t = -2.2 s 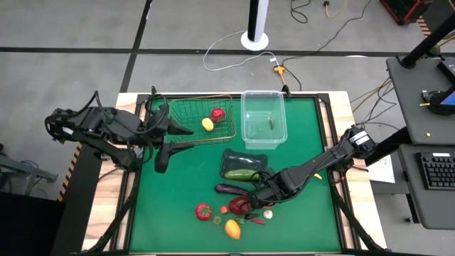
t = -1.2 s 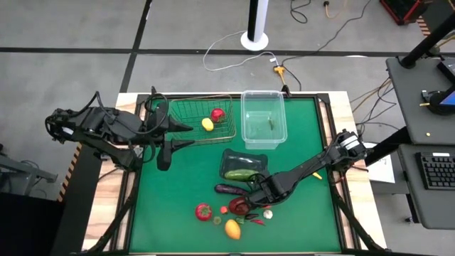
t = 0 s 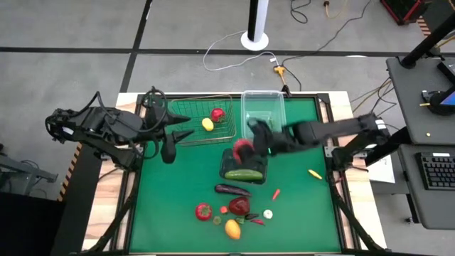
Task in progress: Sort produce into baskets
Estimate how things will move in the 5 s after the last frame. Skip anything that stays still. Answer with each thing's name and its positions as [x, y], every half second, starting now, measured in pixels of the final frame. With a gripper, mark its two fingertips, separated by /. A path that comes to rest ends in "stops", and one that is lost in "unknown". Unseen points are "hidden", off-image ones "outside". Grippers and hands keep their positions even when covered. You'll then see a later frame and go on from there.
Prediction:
red pomegranate: [243, 149] [223, 111] [214, 117] [215, 116] [218, 116] [222, 114] [222, 114] [222, 114] [220, 117] [219, 124] [218, 129]
robot's left gripper: [191, 120]/[194, 131] [196, 123]/[200, 133] [201, 127]/[205, 137] [200, 124]/[204, 134] [205, 131]/[208, 141] [210, 135]/[214, 144] [208, 137]/[212, 146] [208, 135]/[212, 145] [202, 139]/[206, 147] [203, 133]/[206, 142] [203, 134]/[207, 143]
robot's right gripper: [238, 151]/[249, 146] [217, 116]/[227, 107] [210, 122]/[220, 111] [210, 121]/[220, 110] [213, 119]/[224, 109] [217, 118]/[227, 106] [218, 116]/[227, 103] [216, 116]/[226, 104] [214, 123]/[223, 111] [215, 122]/[225, 110] [223, 121]/[231, 108]

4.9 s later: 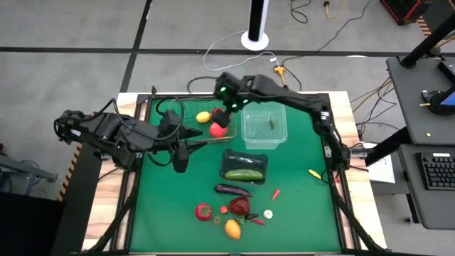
yellow baby corn: [315, 174] [315, 174] [315, 174] [315, 174] [315, 174] [315, 174] [315, 174] [317, 174] hidden [263, 112] [253, 117]
robot's left gripper: [203, 134]/[207, 143] [204, 135]/[207, 143] [204, 134]/[208, 143] [185, 141]/[189, 150] [185, 141]/[189, 150] [187, 141]/[191, 150] [187, 141]/[191, 149] [187, 140]/[191, 149] [189, 140]/[193, 149] [192, 140]/[196, 148] [191, 144]/[194, 152]
robot's right gripper: [216, 119]/[224, 106] [265, 146]/[276, 135] [292, 171]/[306, 160] [308, 180]/[320, 167] [309, 181]/[316, 169] [309, 177]/[313, 170] [311, 177]/[313, 173] [314, 173]/[315, 173] [285, 153]/[285, 152] [260, 103]/[261, 102] [253, 105]/[259, 102]

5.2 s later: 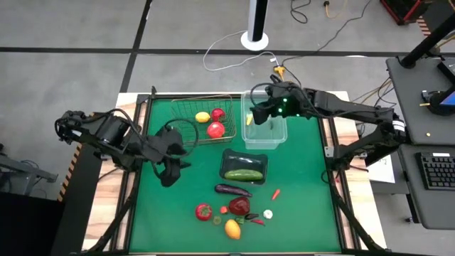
purple eggplant: [232, 190] [232, 190] [232, 190] [232, 190] [232, 190] [232, 190] [232, 190] [233, 190] [232, 191] [232, 183] [236, 171]
robot's left gripper: [189, 156]/[191, 165] [189, 175]/[188, 186] [200, 185]/[198, 193] [215, 191]/[214, 195] [219, 192]/[219, 196] [220, 187]/[220, 195] [220, 186]/[220, 197] [220, 186]/[220, 196] [218, 190]/[218, 195] [208, 186]/[208, 192] [216, 164]/[217, 170]
robot's right gripper: [250, 109]/[256, 105] [249, 152]/[253, 147] [286, 185]/[293, 181] [281, 173]/[287, 169] [279, 170]/[286, 166] stops

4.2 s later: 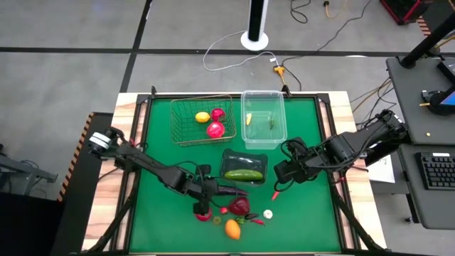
purple eggplant: [229, 191] [234, 178] [238, 166] [241, 162] stops
robot's left gripper: [214, 188]/[214, 193] [207, 182]/[207, 188] [221, 160]/[223, 166] [224, 161]/[225, 167] [224, 158]/[225, 167] [220, 151]/[222, 160] [207, 134]/[210, 143] [205, 136]/[208, 146] [207, 138]/[211, 148] [207, 137]/[211, 146] [198, 161]/[199, 170]
robot's right gripper: [279, 169]/[286, 165] [279, 169]/[286, 165] [279, 169]/[286, 165] [279, 169]/[286, 165] [279, 169]/[286, 164] [277, 182]/[284, 179] [277, 200]/[285, 197] [274, 199]/[282, 197] [274, 196]/[281, 194] [280, 195]/[280, 195] [284, 164]/[285, 164]

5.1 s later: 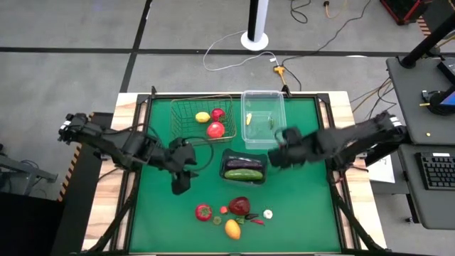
red tomato with green stem: [203, 211] [203, 211] [203, 211] [203, 211] [203, 212] [203, 213] [203, 213] [203, 213] [202, 210] [199, 204] [194, 175]
robot's left gripper: [197, 165]/[198, 175] [190, 174]/[192, 183] [190, 172]/[193, 181] [187, 183]/[189, 193] [192, 188]/[196, 205] [203, 196]/[204, 216] [204, 202]/[205, 221] [203, 203]/[204, 222] [205, 204]/[206, 223] [204, 207]/[205, 221] [197, 171]/[201, 185]
robot's right gripper: [281, 150]/[281, 150] [275, 116]/[275, 116] [269, 118]/[274, 115] [268, 118]/[276, 114] [267, 119]/[275, 115] [266, 122]/[274, 118] stops

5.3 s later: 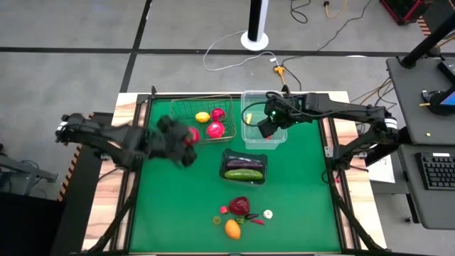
red tomato with green stem: [190, 136] [189, 124] [199, 129] stops
robot's left gripper: [189, 130]/[197, 141] [188, 118]/[197, 126] [190, 120]/[200, 130] [193, 116]/[203, 127] [201, 129]/[209, 143] [206, 132]/[215, 146] [206, 132]/[214, 146] [206, 134]/[214, 148] [206, 134]/[214, 149] [201, 162]/[203, 179] [190, 189]/[191, 206]
robot's right gripper: [266, 125]/[274, 121] [269, 125]/[277, 121] [269, 126]/[277, 122] [271, 128]/[279, 125] [276, 168]/[283, 164] [276, 209]/[284, 204] [267, 219]/[274, 214] [267, 213]/[270, 212] [270, 210]/[270, 210] [270, 163]/[270, 163] [270, 118]/[270, 118]

